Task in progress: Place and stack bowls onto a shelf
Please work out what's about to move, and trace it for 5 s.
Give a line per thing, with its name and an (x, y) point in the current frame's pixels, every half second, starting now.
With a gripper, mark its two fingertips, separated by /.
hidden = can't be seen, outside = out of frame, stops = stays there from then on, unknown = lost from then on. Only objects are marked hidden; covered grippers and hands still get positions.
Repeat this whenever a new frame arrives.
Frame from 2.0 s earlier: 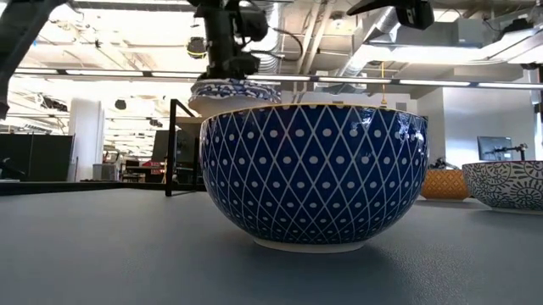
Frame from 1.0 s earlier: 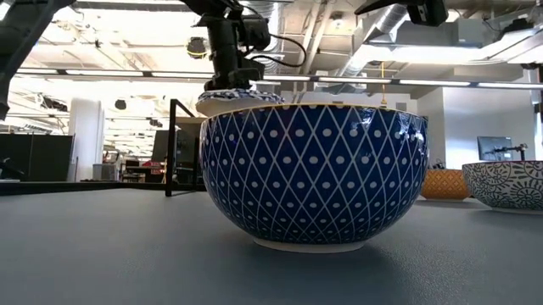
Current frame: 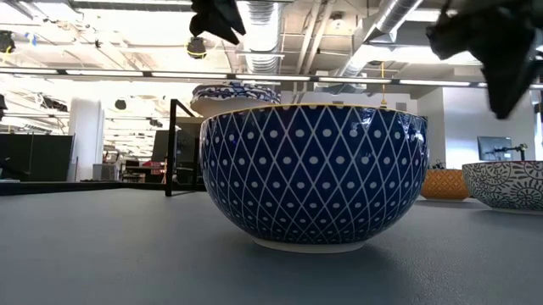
black and white swirl bowl: (519, 186) (519, 186) (521, 186) (521, 176) (501, 128) (480, 81) (395, 83) (349, 96) (342, 107) (339, 111) (339, 111)
robot's left gripper: (240, 43)/(246, 35) (240, 53)/(245, 40) (234, 51)/(240, 37) (220, 62)/(225, 50) (220, 60)/(224, 49) (235, 56)/(239, 43) (239, 62)/(246, 47) (204, 86)/(214, 76) (189, 103)/(199, 101) (191, 110)/(199, 109) (181, 139)/(187, 135)
robot's right gripper: (496, 113)/(503, 121) (530, 155)/(533, 162) (530, 187)/(530, 187) outside outside (486, 74)/(487, 76) (372, 80)/(372, 80) (330, 109)/(330, 109) (337, 111)/(338, 111) (335, 86)/(339, 89) (346, 54)/(355, 66)

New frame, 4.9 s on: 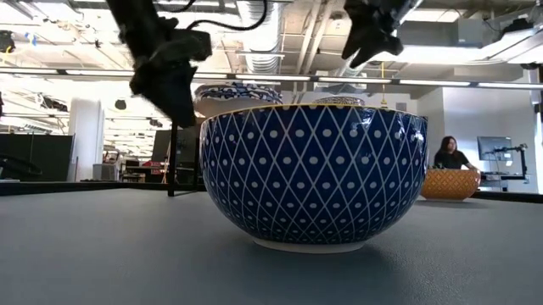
blue diamond-patterned bowl: (314, 176) (314, 176) (314, 176) (314, 176) (312, 176) (315, 174) (331, 162) (343, 148) (336, 121) (319, 82) (319, 66)
robot's left gripper: (186, 127)/(193, 125) (162, 164)/(164, 167) (162, 172)/(162, 176) (150, 155)/(149, 155) (145, 114)/(141, 106) (169, 101)/(163, 87) (186, 97)/(179, 75) (203, 83)/(197, 58) (266, 71)/(266, 47) (293, 85)/(296, 71) (295, 86)/(295, 86)
robot's right gripper: (342, 56)/(349, 66) (359, 51)/(371, 68) (370, 60)/(385, 82) (314, 90)/(333, 118) (322, 116)/(340, 135) (351, 136)/(365, 152) (355, 169)/(370, 184) (367, 182)/(370, 184) (352, 124)/(354, 125) (332, 75)/(333, 75) (326, 52)/(328, 54)

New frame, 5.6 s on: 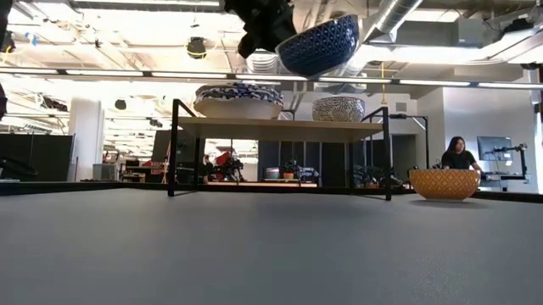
blue diamond-patterned bowl: (318, 47) (326, 53) (329, 66) (330, 82) (331, 94) (332, 101) stops
robot's left gripper: (305, 59)/(305, 59) (308, 57)/(308, 57) (309, 74)/(309, 74) (316, 90)/(317, 90) (317, 91)/(318, 91) (318, 91)/(324, 88) (307, 98)/(314, 95) (308, 89)/(315, 86) (308, 98)/(315, 95) (310, 96)/(317, 94) (307, 91)/(313, 88)
robot's right gripper: outside outside/(398, 9) outside/(412, 15) (416, 4)/(425, 19) (416, 6)/(425, 21) (417, 7)/(426, 21) (417, 7)/(427, 22) (425, 46)/(437, 56) (422, 63)/(436, 73) (419, 62)/(433, 72) (419, 74)/(435, 82)

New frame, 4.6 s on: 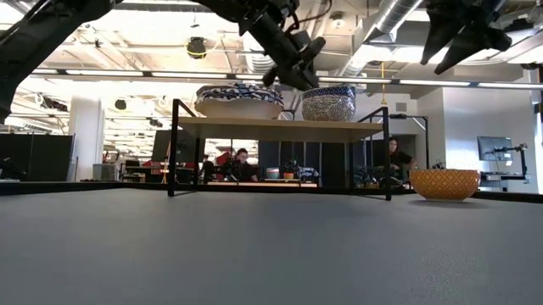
orange bowl: (445, 185) (445, 185) (445, 185) (445, 185) (439, 167) (424, 124) (396, 74) (357, 44) (350, 39) (351, 37) (336, 50)
robot's left gripper: (312, 92)/(318, 89) (305, 92)/(312, 90) (301, 72)/(307, 68) (289, 70)/(294, 66) (290, 69)/(295, 65) (298, 60)/(302, 55) (321, 37)/(326, 31) (335, 17)/(340, 12) (325, 28)/(328, 27) (323, 32)/(323, 32) (313, 39)/(313, 39)
robot's right gripper: (420, 64)/(434, 74) (419, 76)/(435, 83) (444, 118)/(462, 116) (459, 167)/(474, 167) (461, 189)/(466, 189) (461, 143)/(463, 143) (415, 69)/(417, 70) (370, 44)/(372, 44) (360, 21)/(362, 21) (357, 16)/(362, 16) (346, 36)/(349, 36)

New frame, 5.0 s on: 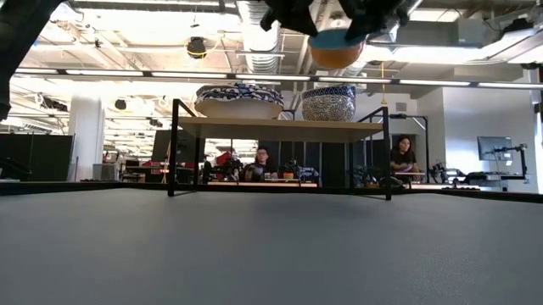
orange bowl: (336, 50) (332, 90) stops
robot's left gripper: (313, 39)/(313, 39) (302, 48)/(302, 48) (294, 57)/(294, 57) (290, 29)/(290, 29) (283, 18)/(283, 18) (276, 5)/(276, 5) outside outside outside outside outside
robot's right gripper: (346, 36)/(349, 36) (342, 89)/(345, 90) (337, 84)/(345, 89) (355, 60)/(368, 71) (347, 76)/(360, 85) (386, 48)/(398, 61) (457, 39)/(466, 56) outside outside outside outside

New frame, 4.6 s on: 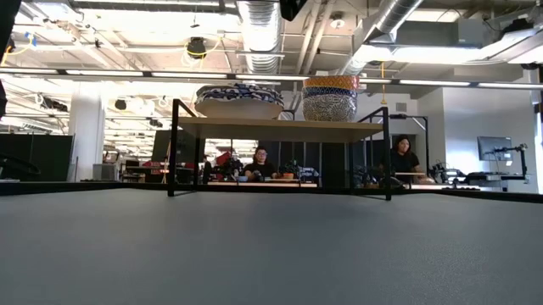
red patterned bowl: hidden hidden (460, 106) (377, 50) (361, 41) (363, 37) (365, 34) (356, 57) (346, 74) (340, 74) (334, 74)
robot's left gripper: outside outside (337, 14)/(341, 6) (329, 22)/(332, 13) (325, 29)/(329, 23) (323, 29)/(326, 26) (317, 45)/(320, 43) (325, 82)/(325, 82) (330, 53)/(331, 53) (310, 46)/(310, 46) (317, 75)/(317, 75)
robot's right gripper: outside outside (463, 116)/(466, 116) (394, 64)/(397, 65) (378, 42)/(382, 44) (369, 17)/(372, 20) (364, 17)/(366, 19) (357, 8)/(357, 8) outside outside (410, 4)/(412, 6)

